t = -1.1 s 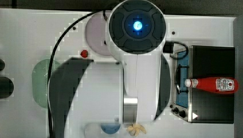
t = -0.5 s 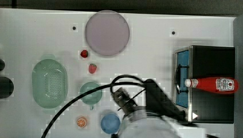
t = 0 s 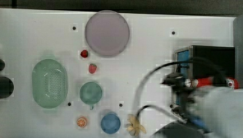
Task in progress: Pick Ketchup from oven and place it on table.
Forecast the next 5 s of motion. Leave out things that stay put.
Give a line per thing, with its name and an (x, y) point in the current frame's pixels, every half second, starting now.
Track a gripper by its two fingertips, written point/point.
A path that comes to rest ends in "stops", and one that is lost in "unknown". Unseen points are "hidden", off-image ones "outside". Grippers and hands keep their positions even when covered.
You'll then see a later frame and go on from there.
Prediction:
red ketchup bottle: (213, 85) (213, 85) (213, 85) (213, 85) (215, 88) (216, 87) (211, 74) (185, 59) (142, 53) hidden hidden
gripper: (181, 110)/(170, 84) (212, 109)/(209, 85) (228, 98)/(228, 76) (215, 97)/(216, 78) (221, 99)/(223, 80) (219, 95)/(221, 81) (225, 89)/(223, 73) (201, 64)/(193, 44) (138, 58)/(124, 43) (116, 83)/(106, 73) (123, 84)/(116, 75)

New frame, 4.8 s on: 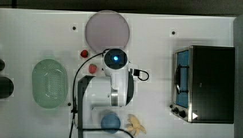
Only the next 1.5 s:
gripper: (120, 84)/(113, 74) (129, 87)/(121, 76) (128, 83)/(119, 69) (131, 72)/(118, 52)

